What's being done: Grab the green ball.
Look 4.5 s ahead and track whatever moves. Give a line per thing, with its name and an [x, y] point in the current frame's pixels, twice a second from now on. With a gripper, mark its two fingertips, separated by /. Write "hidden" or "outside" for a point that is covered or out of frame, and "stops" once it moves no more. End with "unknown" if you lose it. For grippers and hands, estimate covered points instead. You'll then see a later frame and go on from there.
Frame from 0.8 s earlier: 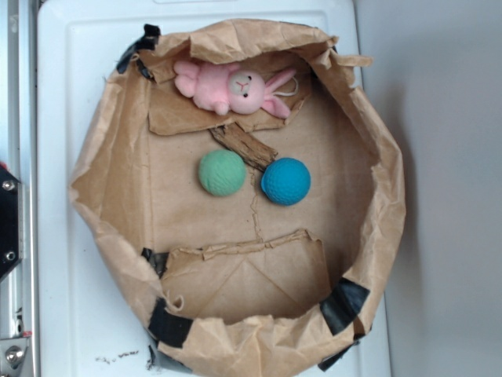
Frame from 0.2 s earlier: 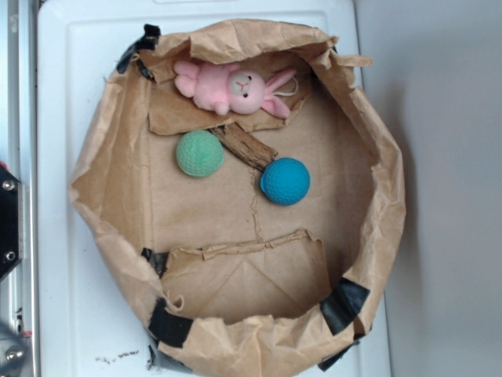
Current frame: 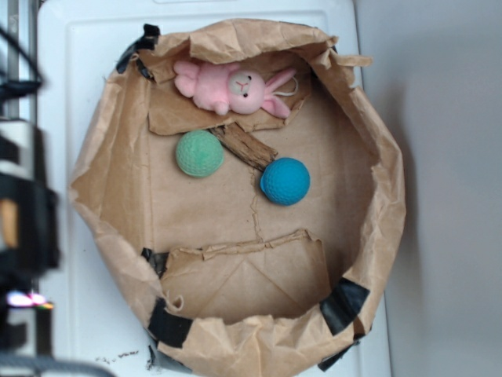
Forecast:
black robot gripper: outside [129, 161]/[220, 161] [167, 132]/[253, 132] [168, 132]/[253, 132] [178, 133]/[256, 133] [203, 135]/[264, 135] [189, 139]/[248, 139] [177, 145]/[236, 145] [175, 151]/[229, 151] [170, 134]/[224, 134]

